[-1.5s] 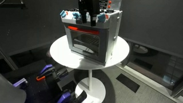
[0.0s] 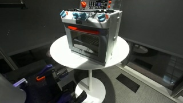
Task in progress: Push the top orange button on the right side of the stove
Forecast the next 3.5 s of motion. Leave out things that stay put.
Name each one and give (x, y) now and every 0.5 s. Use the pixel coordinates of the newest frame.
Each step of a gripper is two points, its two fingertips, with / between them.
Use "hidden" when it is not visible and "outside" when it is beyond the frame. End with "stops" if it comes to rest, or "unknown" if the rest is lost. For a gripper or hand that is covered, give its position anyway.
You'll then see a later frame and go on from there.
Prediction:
black robot gripper: outside (106, 1)/(114, 2) (108, 3)/(116, 3) (108, 4)/(117, 4) (109, 5)/(118, 6) (108, 4)/(117, 5) (105, 1)/(113, 1) outside

